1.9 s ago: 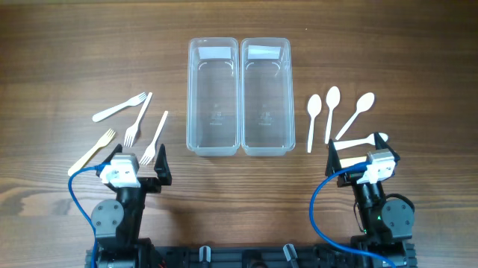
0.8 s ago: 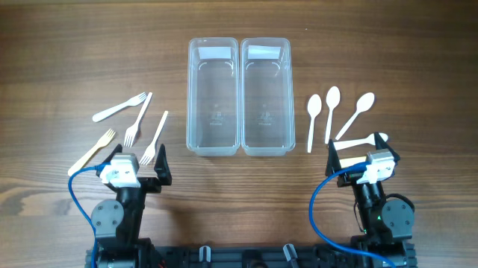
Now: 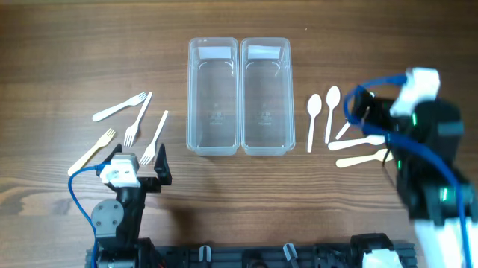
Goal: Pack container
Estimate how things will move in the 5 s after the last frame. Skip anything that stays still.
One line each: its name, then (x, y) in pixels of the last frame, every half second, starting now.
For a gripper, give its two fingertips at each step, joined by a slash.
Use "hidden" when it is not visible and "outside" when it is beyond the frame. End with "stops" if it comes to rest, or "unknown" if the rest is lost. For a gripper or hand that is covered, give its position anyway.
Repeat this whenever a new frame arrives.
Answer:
robot's right gripper: (357, 87)/(403, 92) (341, 101)/(371, 114) (375, 136)/(388, 162) (366, 146)/(378, 175) (364, 144)/(377, 174) (363, 143)/(378, 174) (363, 144)/(377, 172) (360, 143)/(373, 171) (357, 148)/(371, 177) (355, 147)/(367, 175) (355, 152)/(362, 174)

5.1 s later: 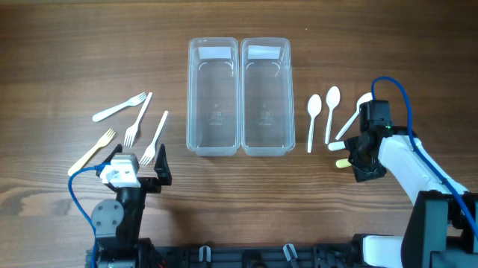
yellow plastic spoon: (365, 159) (365, 159) (367, 162) (377, 145) (363, 113) (347, 94) (344, 91) stops
white plastic spoon: (331, 113) (331, 113) (331, 113) (331, 113) (331, 113) hidden (344, 117) stops
robot's right gripper: (355, 152)/(362, 174) (357, 156)/(361, 170) (364, 162)/(364, 165) (374, 146)/(375, 148) (330, 104)/(332, 104) (296, 105)/(311, 107) (378, 111)/(393, 127) (354, 129)/(365, 146) (354, 136)/(363, 159) (357, 129)/(365, 154) (362, 135)/(366, 146)

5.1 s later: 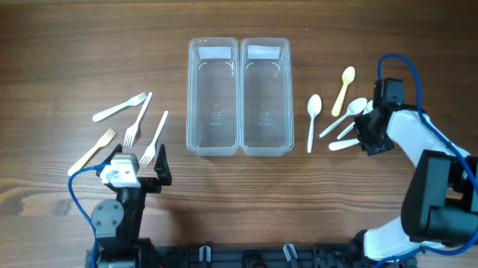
white wide-handled spoon: (358, 141) (358, 141) (329, 134) (299, 126) (270, 118) stops
robot's right gripper: (363, 138)/(365, 142) (363, 138)/(363, 139) (351, 85)/(352, 86) (271, 97)/(272, 96) (278, 93)/(298, 95) (365, 87)/(381, 100) (351, 112)/(360, 120) (361, 118)/(374, 130) (356, 119)/(371, 133) (355, 120)/(369, 133) (362, 125)/(363, 125)

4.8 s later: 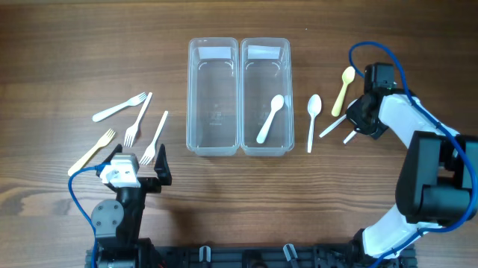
white plastic spoon: (364, 119) (364, 118) (291, 98) (264, 123) stops
white plastic spoon: (344, 117) (344, 117) (344, 117) (344, 117) (344, 117) (344, 117) (346, 118) (349, 113) (307, 95) (273, 101) (271, 108)
robot's right gripper: (362, 124)/(363, 125) (363, 121)/(363, 121) (288, 102)/(289, 102) (268, 97)/(291, 98) (353, 97)/(373, 114) (340, 115)/(352, 127) (339, 118)/(351, 130) (350, 134)/(351, 135) (300, 98)/(301, 98) (258, 96)/(290, 97) (310, 99)/(343, 105)

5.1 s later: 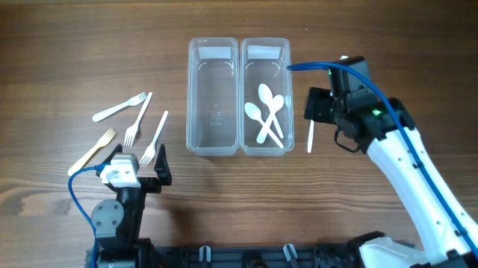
yellow plastic spoon: hidden hidden (344, 91) hidden hidden hidden (344, 91) (344, 91) (347, 92) (348, 92) (326, 88)
white plastic spoon: (313, 122) (313, 122) (313, 122) (315, 110) (316, 99) (289, 97) (268, 96) (260, 95) stops
robot's right gripper: (312, 100)/(344, 105) (311, 106)/(336, 112) (303, 118)/(328, 122) (319, 120)/(320, 120) (331, 91)/(331, 91) (273, 101)/(281, 100) (311, 86)/(337, 92) (338, 75)/(362, 86) (342, 84)/(355, 92) (349, 94)/(350, 94) (316, 71)/(318, 71)

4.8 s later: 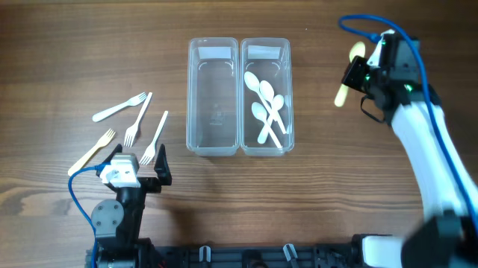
yellow plastic spoon: (350, 74) (289, 110) (267, 126) stops
robot's left gripper: (121, 145)/(161, 146) (121, 145)/(161, 146) (121, 145)/(161, 146) (121, 145)/(161, 146) (121, 145)/(161, 145) (130, 139)/(170, 145) (91, 122)/(140, 116) (141, 115)/(165, 113) (150, 130)/(170, 130) (145, 134)/(163, 134) (148, 133)/(159, 135)
robot's right gripper: (348, 67)/(350, 68) (276, 94)/(278, 94) (273, 86)/(308, 86) (357, 73)/(402, 83) (349, 76)/(392, 85) (339, 84)/(378, 91) stops

